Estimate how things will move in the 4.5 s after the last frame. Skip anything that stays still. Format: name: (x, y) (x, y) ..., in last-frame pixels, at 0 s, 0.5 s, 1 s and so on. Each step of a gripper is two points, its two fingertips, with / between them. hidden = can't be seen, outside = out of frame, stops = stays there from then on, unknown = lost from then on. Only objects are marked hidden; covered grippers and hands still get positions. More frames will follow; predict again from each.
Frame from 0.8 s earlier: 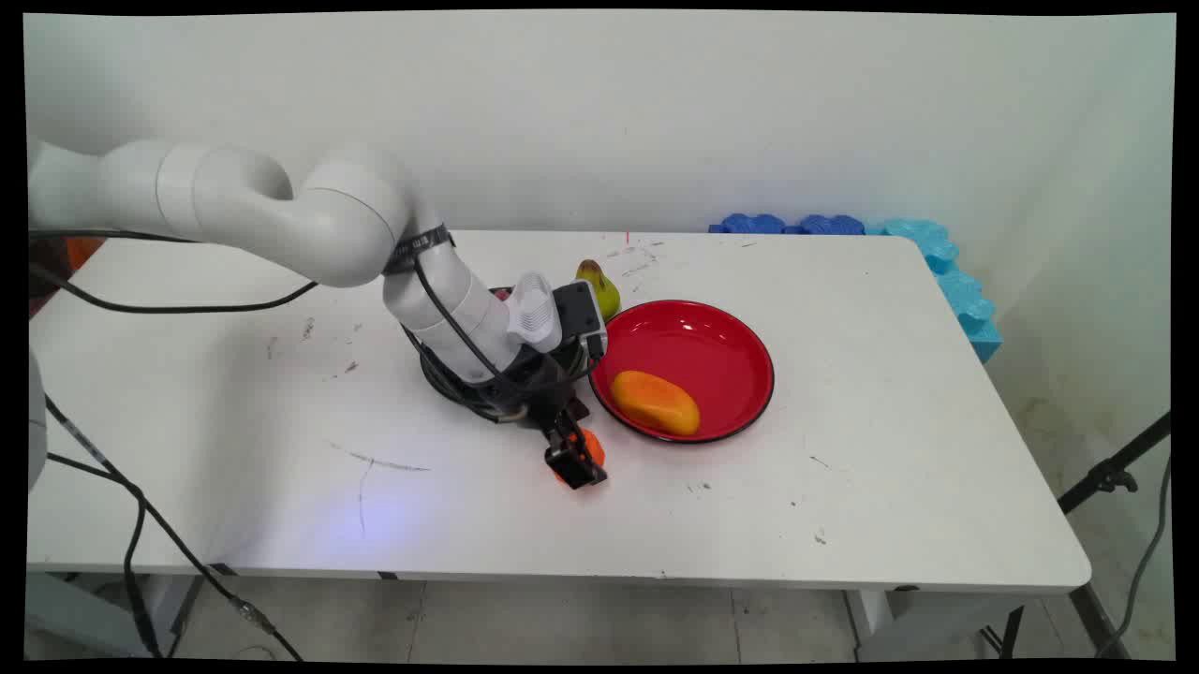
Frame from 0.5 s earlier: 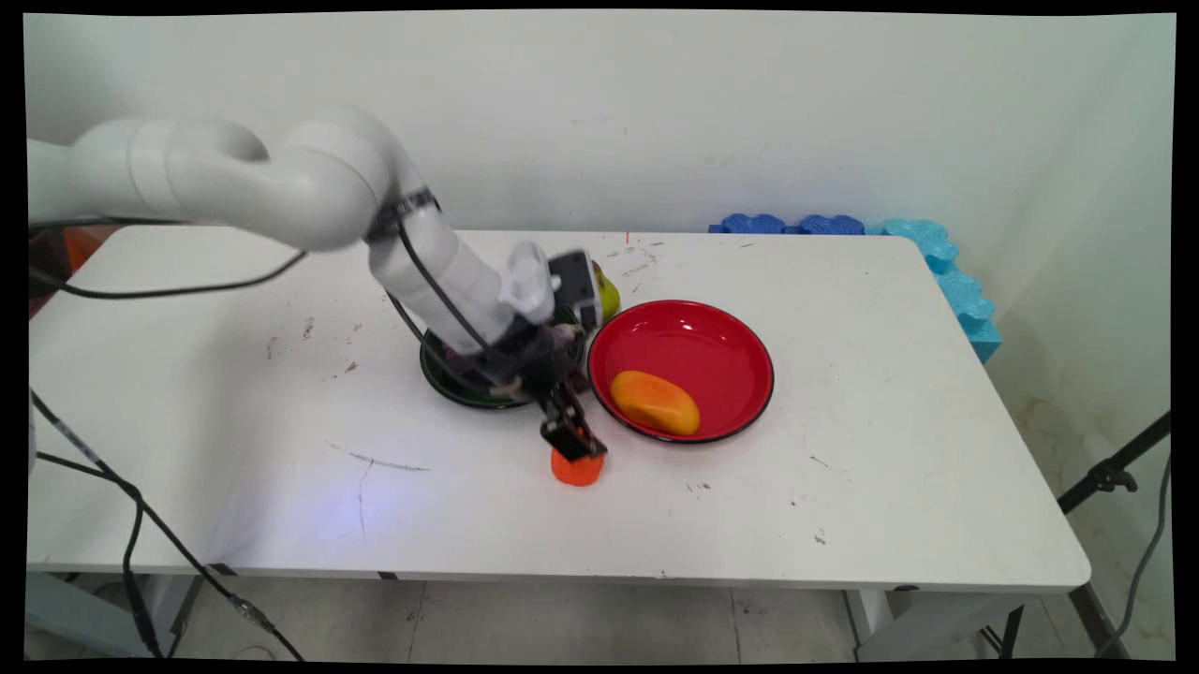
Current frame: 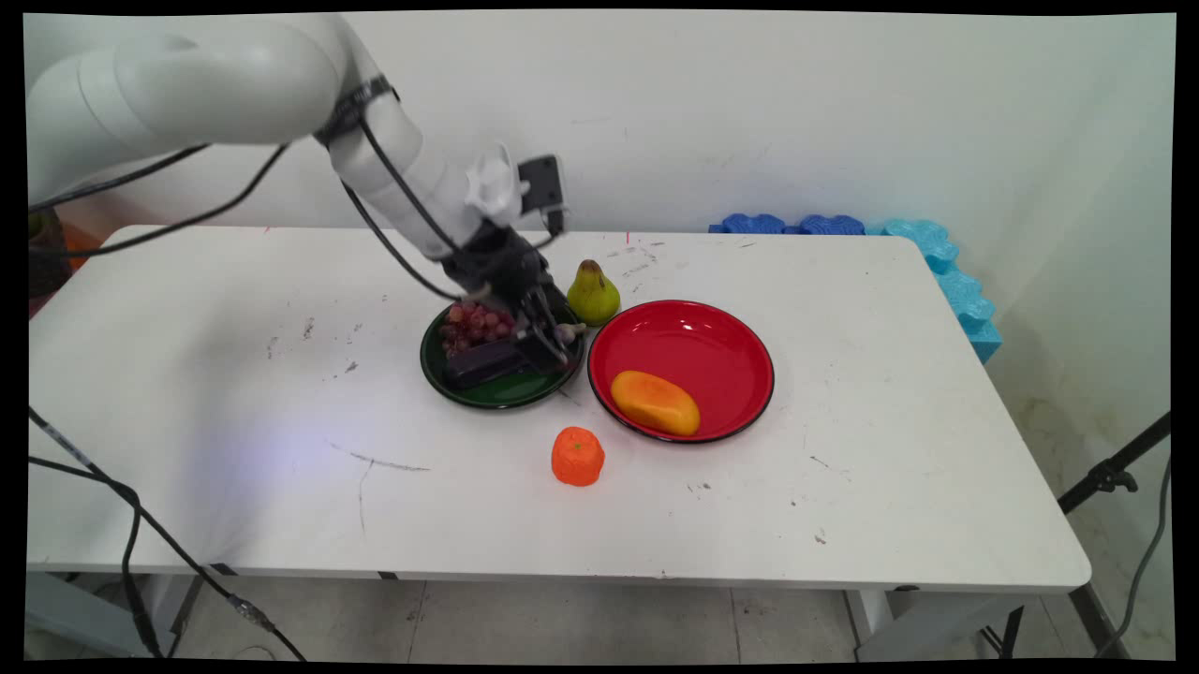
purple eggplant: (510, 354) (510, 354) (510, 354) (510, 354) (511, 357) (515, 344) (543, 332) (564, 373) (570, 462) (571, 507)
black robot gripper: (555, 369)/(556, 337) (518, 352)/(521, 322) (490, 357)/(492, 326) (483, 383)/(480, 350) (489, 382)/(481, 355) (491, 365)/(483, 340) (514, 350)/(506, 328) (528, 391)/(521, 366) (531, 481)/(526, 453) (534, 526)/(528, 498)

